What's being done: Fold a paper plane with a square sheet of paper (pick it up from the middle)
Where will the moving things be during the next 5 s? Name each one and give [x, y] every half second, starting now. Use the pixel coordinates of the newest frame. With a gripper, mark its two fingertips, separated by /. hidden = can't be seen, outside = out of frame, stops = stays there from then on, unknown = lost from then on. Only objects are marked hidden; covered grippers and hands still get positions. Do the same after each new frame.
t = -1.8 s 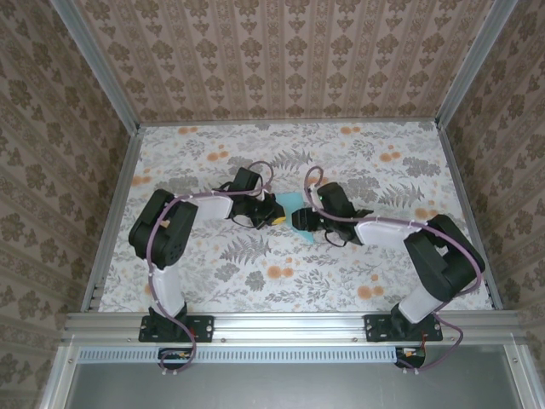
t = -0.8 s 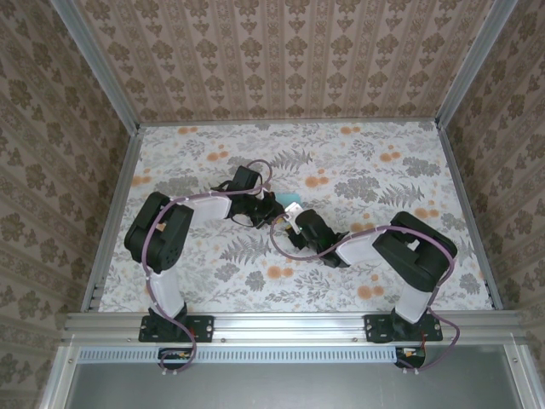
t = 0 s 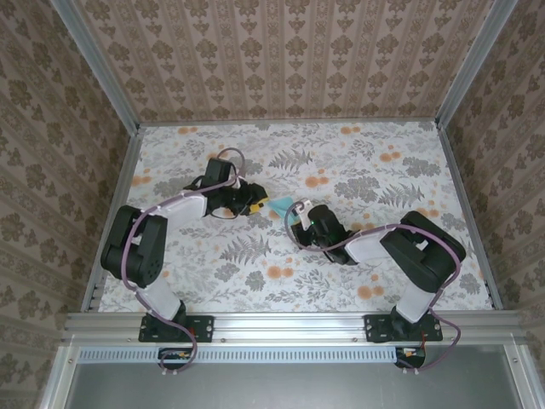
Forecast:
robot's left gripper: [262, 205]/[268, 199] [274, 214]/[278, 210] [278, 214]/[281, 211] [280, 217]/[283, 214] [281, 220]/[283, 218] stops
robot's right gripper: [294, 225]/[294, 225] [290, 226]/[290, 226] [287, 224]/[287, 224] [287, 226]/[287, 226] [287, 226]/[287, 226] [286, 225]/[288, 226] [288, 230]/[293, 231] [288, 235]/[293, 234] [287, 236]/[293, 232] [291, 234]/[297, 230] [291, 233]/[291, 233]

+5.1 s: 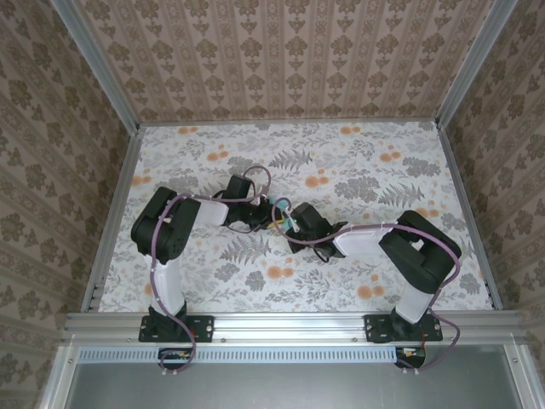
robot's right gripper: [290, 233]/[291, 233] [293, 232]/[293, 232] [292, 233]/[292, 233] [292, 233]/[292, 233] [292, 234]/[292, 234] [291, 235]/[293, 235] [293, 239]/[295, 240] [295, 241]/[297, 242] [295, 245]/[296, 245] [295, 245]/[296, 245] [292, 234]/[295, 234]

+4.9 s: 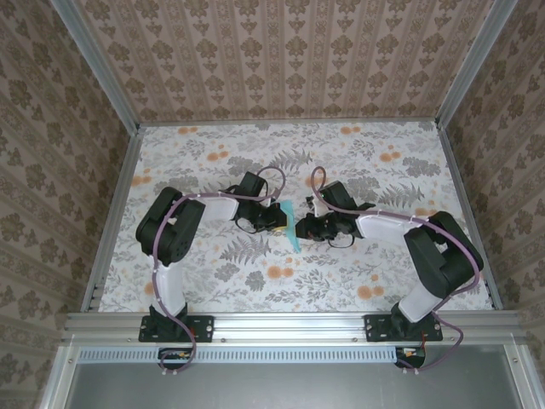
robot's left gripper: [285, 226]/[286, 226] [285, 226]/[286, 226] [285, 226]/[286, 226] [285, 227]/[286, 227] [285, 227]/[286, 227] [285, 226]/[287, 226] [288, 226]/[289, 225] [290, 230]/[291, 230] [284, 223]/[285, 222] [271, 205]/[273, 205] [259, 195]/[264, 194]
robot's right gripper: [294, 235]/[298, 236] [287, 239]/[289, 239] [289, 243]/[291, 244] [297, 252]/[298, 253] [296, 243]/[297, 243] [292, 241]/[293, 242] [293, 241]/[293, 241] [293, 242]/[293, 242] [294, 243]/[294, 243] [294, 243]/[294, 243] [294, 241]/[298, 242]

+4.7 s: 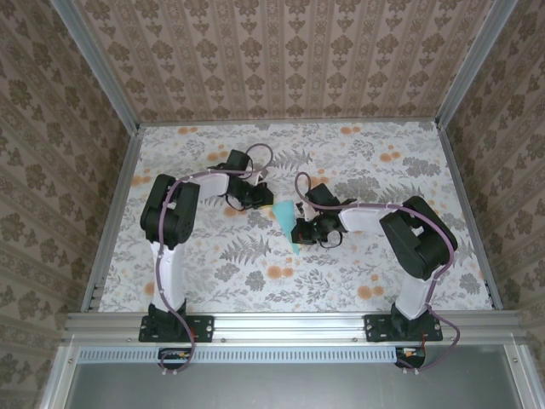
turquoise folded paper: [288, 221] [289, 222] [290, 223] [291, 224] [291, 225] [289, 227] [302, 207] [307, 214] [305, 218] stops
robot's left gripper: [271, 205]/[272, 204] [253, 188]/[262, 186] [270, 217]/[288, 216] [276, 223]/[295, 222] [278, 225]/[295, 225] [278, 226]/[280, 226] [289, 205]/[289, 205] [299, 216]/[299, 216] [296, 221]/[296, 221] stops
robot's right gripper: [294, 243]/[294, 243] [292, 225]/[303, 226] [326, 217]/[344, 224] [332, 220]/[350, 228] [332, 221]/[349, 229] [332, 222]/[349, 230] [328, 215]/[343, 223] [312, 224]/[324, 228] [307, 228]/[317, 229] [303, 230]/[314, 232] [299, 233]/[311, 234]

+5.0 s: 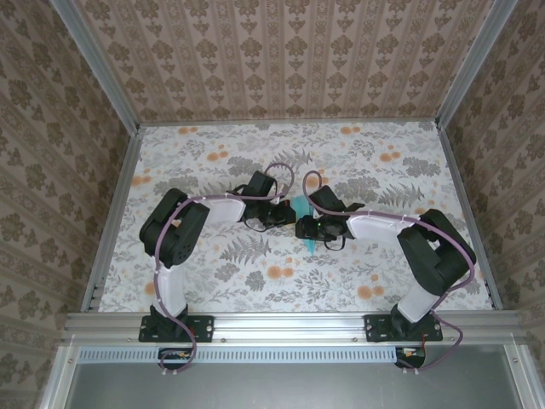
turquoise folded paper: [305, 219] [308, 221] [311, 222] [312, 222] [313, 221] [310, 207] [301, 186] [294, 184] stops
robot's left gripper: [296, 221]/[296, 221] [291, 223]/[294, 223] [254, 210]/[265, 206] [232, 211]/[254, 205] [221, 211]/[249, 204] [219, 212]/[246, 204] [217, 214]/[245, 206] [214, 213]/[241, 205] [202, 194]/[230, 186] [149, 204]/[179, 192] [154, 208]/[184, 203]
robot's right gripper: [298, 233]/[311, 234] [308, 232]/[309, 232] [317, 232]/[320, 232] [314, 234]/[319, 233] [313, 232]/[317, 232] [318, 210]/[318, 210] [301, 195]/[302, 195] [294, 193]/[299, 194] [291, 170]/[311, 173] [363, 178]/[396, 184] [374, 194]/[405, 199]

